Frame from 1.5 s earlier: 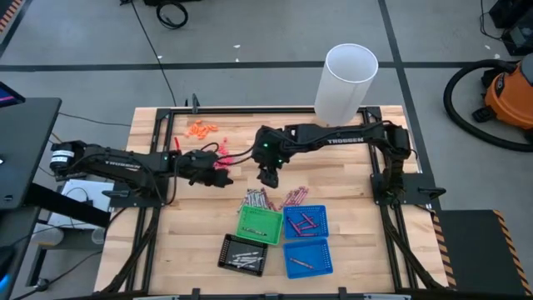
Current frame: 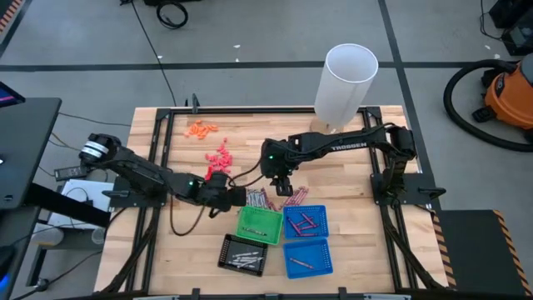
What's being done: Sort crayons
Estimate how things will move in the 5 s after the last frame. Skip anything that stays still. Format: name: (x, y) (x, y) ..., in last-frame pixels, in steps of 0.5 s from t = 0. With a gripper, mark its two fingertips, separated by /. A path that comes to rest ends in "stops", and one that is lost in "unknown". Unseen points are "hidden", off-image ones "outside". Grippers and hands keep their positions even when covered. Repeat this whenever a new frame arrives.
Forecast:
robot's left gripper: (236, 196)/(242, 197) (244, 196)/(249, 197) (243, 196)/(249, 197) (240, 197)/(246, 199) (239, 198)/(241, 200) (242, 194)/(243, 194) (255, 184)/(255, 185) (257, 207)/(257, 208) (262, 221)/(262, 222) (256, 236)/(256, 237) (252, 251)/(252, 252)
robot's right gripper: (271, 185)/(270, 177) (276, 190)/(276, 182) (273, 189)/(272, 181) (274, 190)/(274, 182) (276, 187)/(275, 178) (281, 181)/(281, 173) (278, 181)/(277, 173) (277, 180)/(276, 172) (277, 179)/(276, 171) (278, 187)/(276, 178) (275, 184)/(274, 175)

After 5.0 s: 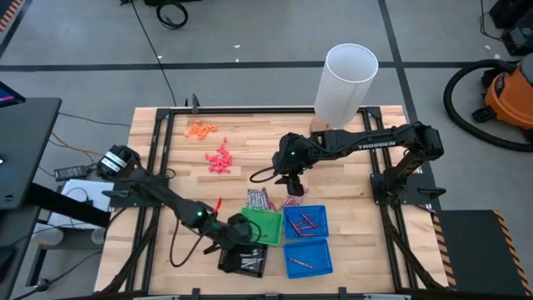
robot's left gripper: (252, 251)/(252, 252) (254, 250)/(254, 256) (254, 232)/(255, 239) (259, 207)/(260, 213) (248, 199)/(250, 204) (249, 189)/(253, 191) (244, 190)/(248, 192) (244, 192)/(249, 195) (237, 192)/(242, 195) (238, 187)/(242, 190) (242, 192)/(244, 198)
robot's right gripper: (275, 184)/(274, 175) (277, 183)/(275, 175) (277, 183)/(276, 174) (282, 182)/(281, 173) (283, 177)/(284, 168) (284, 168)/(285, 159) (281, 169)/(282, 160) (282, 169)/(282, 160) (282, 170)/(282, 161) (285, 171)/(286, 162) (279, 174)/(279, 165)

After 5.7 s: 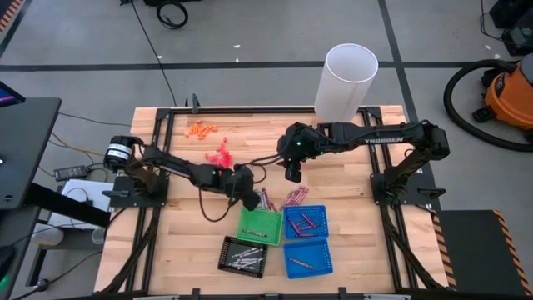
robot's left gripper: (250, 189)/(253, 192) (246, 192)/(250, 195) (241, 193)/(245, 196) (244, 193)/(248, 196) (246, 189)/(251, 191) (245, 191)/(250, 193) (244, 193)/(249, 195) (246, 194)/(246, 194) (246, 191)/(246, 191) (262, 207)/(262, 208) (265, 220)/(266, 222)
robot's right gripper: (278, 164)/(279, 155) (278, 168)/(279, 159) (280, 169)/(280, 161) (279, 169)/(279, 160) (278, 169)/(279, 161) (279, 169)/(279, 161) (279, 170)/(279, 161) (279, 169)/(279, 161) (279, 170)/(279, 161) (285, 169)/(286, 160) (285, 172)/(285, 164)

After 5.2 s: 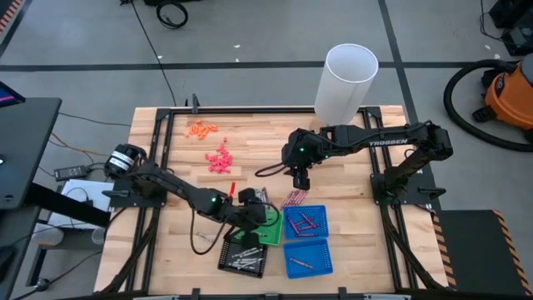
robot's left gripper: (266, 220)/(266, 222) (255, 219)/(256, 228) (230, 222)/(230, 230) (210, 225)/(211, 233) (203, 227)/(202, 235) (203, 230)/(201, 237) (206, 232)/(203, 239) (207, 232)/(205, 238) (207, 233)/(206, 234) (212, 231)/(211, 232) (213, 227)/(214, 228)
robot's right gripper: (284, 174)/(285, 165) (281, 170)/(282, 161) (270, 154)/(272, 145) (262, 148)/(264, 139) (257, 142)/(260, 133) (255, 143)/(258, 135) (255, 144)/(258, 136) (255, 145)/(258, 137) (255, 147)/(257, 139) (255, 153)/(257, 144) (259, 165)/(260, 156)

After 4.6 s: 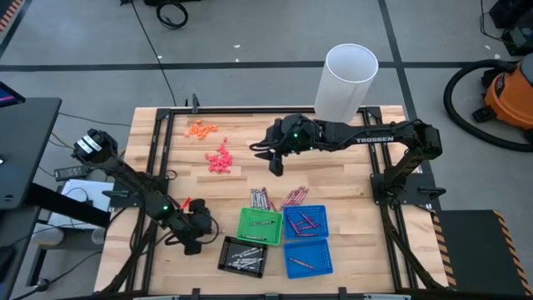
robot's left gripper: (211, 231)/(211, 232) (213, 228)/(213, 228) (234, 241)/(234, 242) (251, 254)/(250, 258) (249, 227)/(251, 234) (254, 196)/(258, 199) (249, 192)/(255, 193) (246, 193)/(254, 195) (246, 195)/(252, 197) (247, 195)/(247, 196) (251, 189)/(251, 190)
robot's right gripper: (255, 155)/(257, 146) (260, 166)/(261, 157) (262, 168)/(262, 159) (272, 180)/(270, 171) (275, 173)/(275, 164) (293, 157)/(295, 148) (299, 142)/(302, 133) (297, 144)/(300, 135) stops

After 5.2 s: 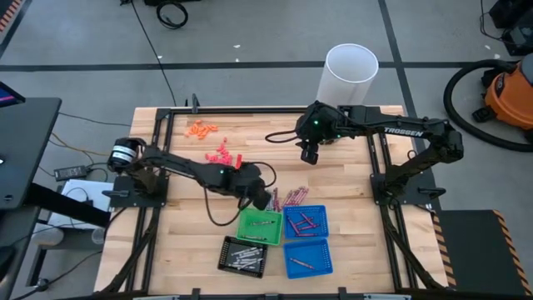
robot's left gripper: (257, 188)/(257, 188) (267, 215)/(267, 216) (266, 218)/(266, 224) (267, 203)/(269, 210) (258, 188)/(263, 193) (256, 193)/(262, 197) (256, 195)/(262, 198) (253, 193)/(259, 196) (251, 194)/(257, 197) (254, 197)/(254, 197) (257, 178)/(257, 178)

